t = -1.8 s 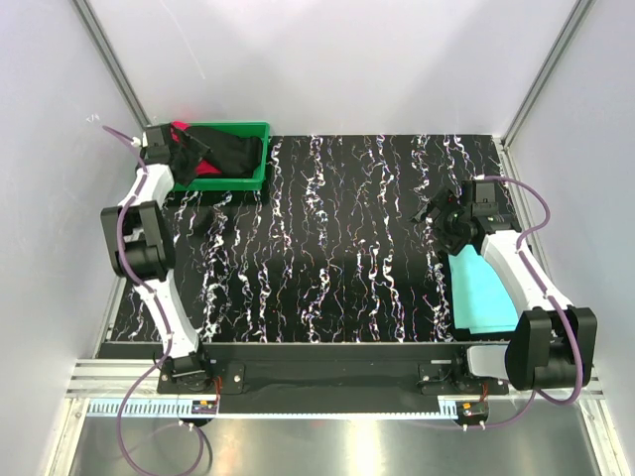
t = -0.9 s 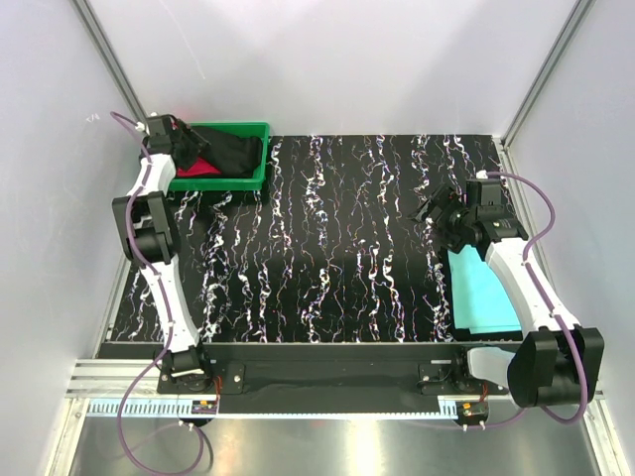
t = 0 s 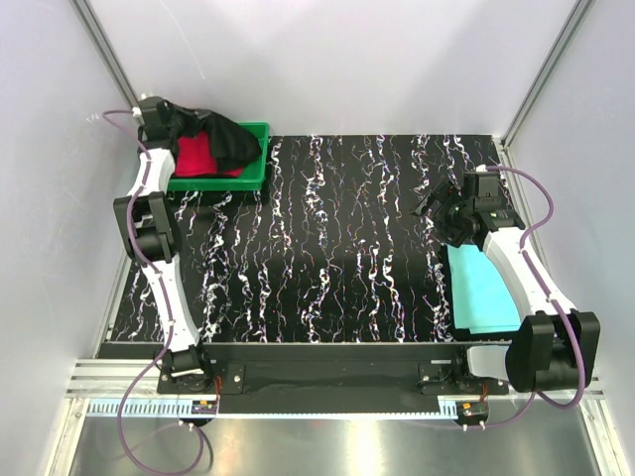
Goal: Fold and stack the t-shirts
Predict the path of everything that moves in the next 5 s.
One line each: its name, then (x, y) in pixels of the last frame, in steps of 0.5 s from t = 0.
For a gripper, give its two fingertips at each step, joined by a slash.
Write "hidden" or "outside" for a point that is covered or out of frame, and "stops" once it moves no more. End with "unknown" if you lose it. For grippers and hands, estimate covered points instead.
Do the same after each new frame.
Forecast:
black t-shirt: (225, 139) (256, 90) (334, 216) (366, 270) (366, 270) (367, 269) (363, 259) (365, 234) (360, 258) (364, 285) (369, 292)
robot's left gripper: (207, 112)/(207, 112) (243, 60)/(243, 60) (256, 250)/(269, 240) (309, 283)/(324, 284) (329, 301)/(342, 301) (336, 299)/(343, 299) (343, 279)/(343, 279) (336, 206)/(336, 206) (300, 242)/(303, 244) (257, 252)/(278, 249) (342, 324)/(352, 334)
robot's right gripper: (411, 212)/(434, 232) (406, 216)/(428, 236) (383, 246)/(402, 262) (375, 280)/(393, 290) (394, 300)/(412, 311) (404, 298)/(419, 307) (410, 289)/(410, 289) (421, 190)/(421, 190) (408, 210)/(408, 210) (379, 224)/(406, 232) (395, 269)/(416, 279)

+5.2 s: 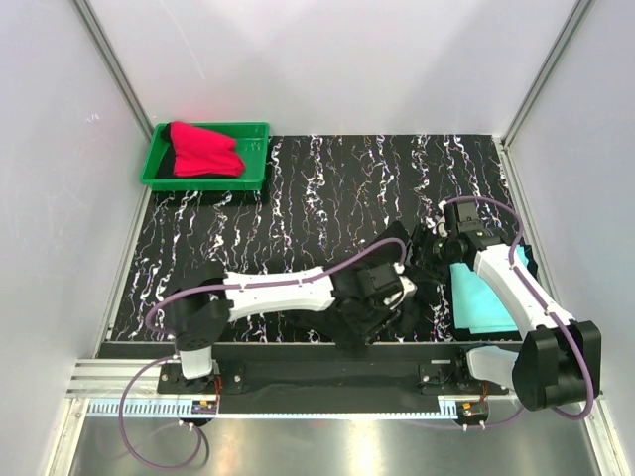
black t-shirt: (369, 292) (369, 291) (368, 290) (363, 291) (359, 293) (357, 291) (342, 264) (323, 226) (321, 240) (332, 254) (309, 233)
robot's left gripper: (363, 330)/(372, 340) (362, 338)/(368, 345) (349, 323)/(349, 323) (319, 285)/(319, 285) (308, 270)/(308, 270) (313, 257)/(313, 257) (268, 222)/(268, 222) (212, 192)/(212, 192) (166, 205)/(166, 205) (207, 191)/(207, 191) (218, 203)/(218, 203)
robot's right gripper: (395, 268)/(414, 277) (402, 272)/(422, 282) (399, 272)/(419, 282) (360, 242)/(385, 247) (373, 270)/(398, 268) (380, 269)/(397, 265) (399, 225)/(399, 225) (443, 188)/(443, 188) (485, 190)/(485, 190) (441, 157)/(441, 157) (405, 186)/(405, 186)

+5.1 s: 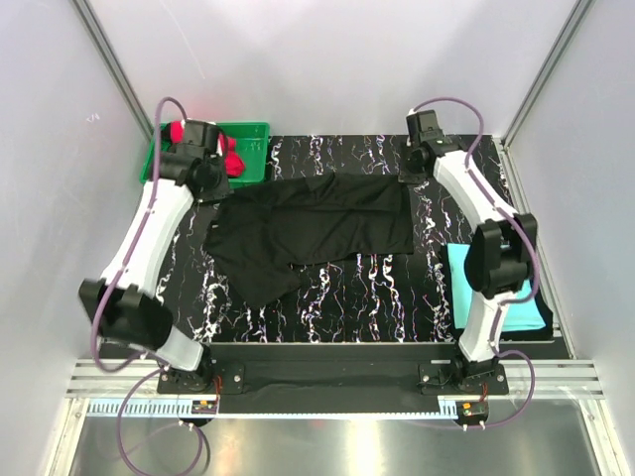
black t-shirt: (303, 227) (311, 227) (328, 263) (340, 296) (333, 293) (328, 291) stops
robot's left gripper: (221, 194)/(221, 194) (211, 198)/(211, 198) (181, 236)/(181, 236) (238, 247)/(238, 247) (213, 258)/(235, 253) (245, 281)/(255, 280) (252, 305)/(258, 303) (244, 316)/(252, 312) (247, 314)/(256, 309) stops
robot's right gripper: (405, 182)/(405, 182) (438, 179)/(438, 179) (486, 214)/(486, 214) (415, 196)/(415, 196) (393, 204)/(418, 205) (400, 205)/(427, 212) (389, 245)/(409, 255) (388, 241)/(408, 251) stops

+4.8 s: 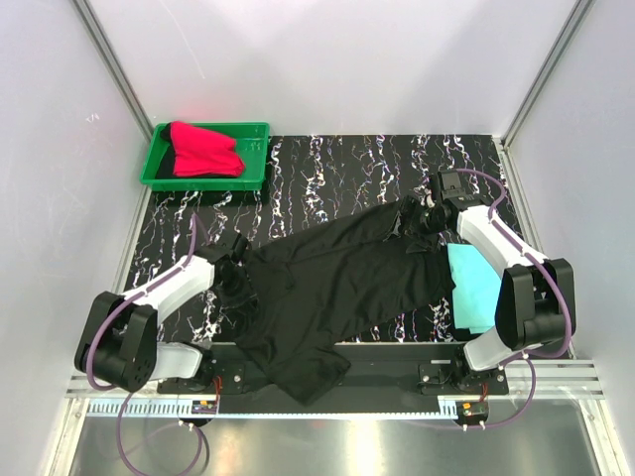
black t-shirt: (328, 291) (328, 291) (328, 291) (328, 291) (328, 289) (326, 286) (313, 242) (273, 142) (279, 119) (308, 127) (324, 111)
robot's left gripper: (245, 312)/(255, 308) (250, 309)/(251, 309) (251, 298)/(251, 298) (250, 265)/(250, 265) (250, 259)/(250, 259) (236, 240)/(236, 240) (201, 163)/(201, 163) (129, 36)/(129, 36) (115, 53)/(115, 53) outside outside
robot's right gripper: (386, 239)/(407, 250) (385, 240)/(406, 250) (387, 236)/(407, 247) (408, 225)/(420, 234) (404, 225)/(412, 232) (405, 218)/(405, 218) (410, 146)/(410, 146) (421, 37)/(421, 37) (459, 53)/(459, 53) (482, 23)/(482, 23) outside

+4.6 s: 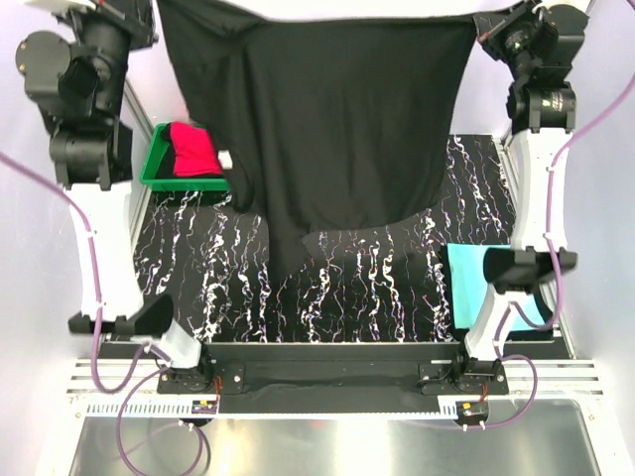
black t-shirt: (312, 121) (328, 108) (328, 164) (322, 228) (321, 253) (321, 256) (323, 248) (325, 242) stops
robot's left gripper: outside outside (187, 151)/(187, 151) (209, 302)/(209, 302) (193, 313)/(193, 313) (205, 293)/(205, 293) (221, 242)/(221, 242) (233, 212)/(233, 212) (239, 210)/(239, 210) (241, 207)/(241, 207) (234, 204)/(248, 197)
robot's right gripper: (480, 14)/(480, 14) outside (425, 185)/(425, 185) (417, 305)/(417, 305) (415, 310)/(415, 310) (412, 312)/(412, 312) (418, 292)/(418, 292) (418, 281)/(418, 281) (421, 281)/(421, 281) (422, 278)/(422, 278) (427, 270)/(431, 273)

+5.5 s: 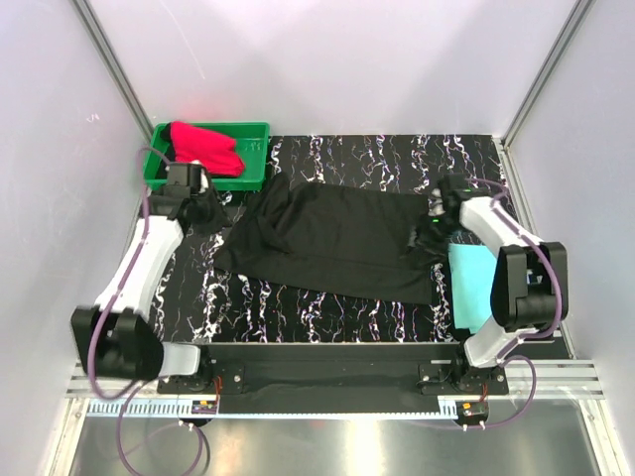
black t-shirt: (328, 239) (324, 242) (320, 245) (316, 249) (316, 256) (316, 256) (316, 256) (316, 256) (316, 256) (316, 259) (316, 265)
robot's left gripper: (223, 228)/(231, 224) (231, 247)/(235, 245) (220, 265)/(223, 262) (202, 290)/(205, 287) (218, 274)/(229, 263) (247, 279)/(257, 269) (253, 272)/(256, 269) (271, 249)/(280, 243) (225, 250)/(238, 244) (212, 289)/(221, 279) (210, 308)/(217, 296)
robot's right gripper: (404, 257)/(419, 264) (366, 270)/(381, 275) (362, 275)/(377, 279) (370, 286)/(386, 291) (373, 293)/(396, 300) (377, 274)/(401, 280) (384, 273)/(408, 280) (388, 274)/(412, 281) (385, 278)/(409, 285) (381, 285)/(404, 293) (390, 302)/(413, 316)

